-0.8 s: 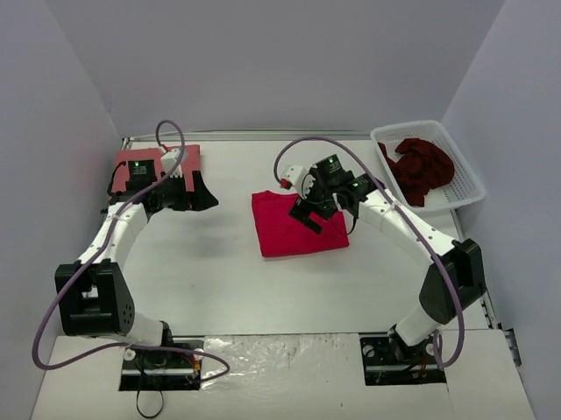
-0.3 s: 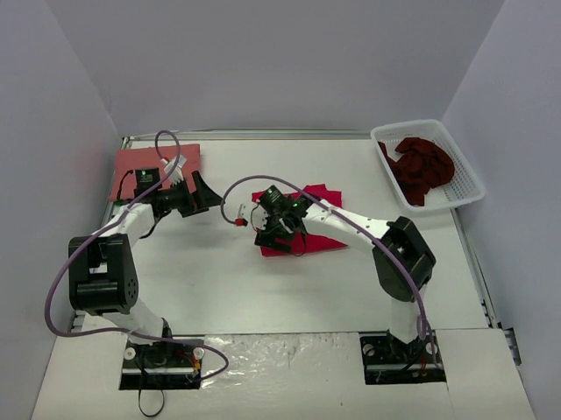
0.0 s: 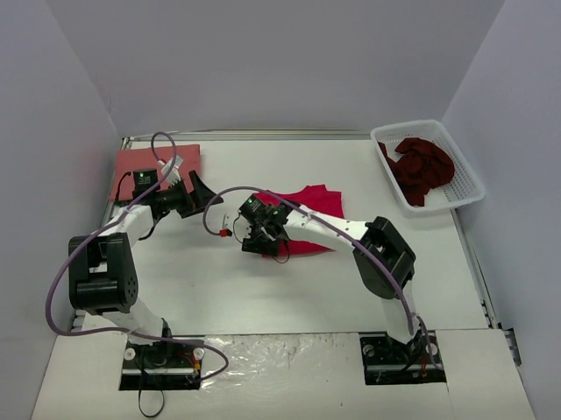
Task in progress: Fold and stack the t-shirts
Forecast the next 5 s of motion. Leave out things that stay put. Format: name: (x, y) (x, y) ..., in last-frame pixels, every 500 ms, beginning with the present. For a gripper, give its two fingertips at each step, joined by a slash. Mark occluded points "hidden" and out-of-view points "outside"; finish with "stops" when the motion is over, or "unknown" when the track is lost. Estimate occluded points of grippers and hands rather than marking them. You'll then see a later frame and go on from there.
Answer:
bright red folded t-shirt: (299, 221) (299, 221) (299, 221) (299, 220) (300, 220) (300, 219) (292, 218) (262, 202) (235, 190) (196, 179) (181, 171)
robot's left gripper: (208, 208)/(223, 199) (209, 212)/(223, 202) (210, 213)/(223, 203) (233, 217)/(244, 205) (260, 232)/(269, 217) (276, 214)/(276, 214) (264, 212)/(264, 212) (238, 198)/(238, 198) (212, 170)/(212, 170) (174, 150)/(174, 150) (152, 141)/(153, 141)
robot's right gripper: (271, 249)/(273, 232) (270, 260)/(270, 244) (269, 253)/(269, 253) (259, 236)/(259, 235) (263, 240)/(263, 240) (271, 254)/(271, 237) (345, 254)/(349, 225) (341, 257)/(348, 232) (337, 259)/(343, 236) (336, 266)/(341, 244) (336, 269)/(341, 249)

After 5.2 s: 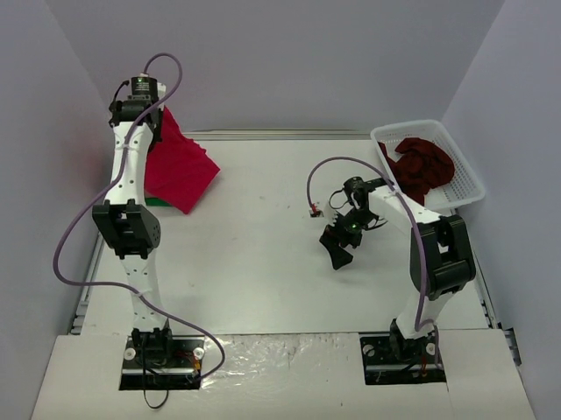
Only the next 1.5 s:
bright red folded t-shirt: (177, 168) (166, 166) (163, 173) (163, 174)
robot's left gripper: (144, 141)/(144, 141) (125, 142)/(125, 142) (85, 158)/(113, 164) (91, 166)/(131, 170)
robot's right gripper: (335, 270)/(341, 250) (336, 272)/(342, 253) (338, 273)/(344, 254) (332, 252)/(341, 232)

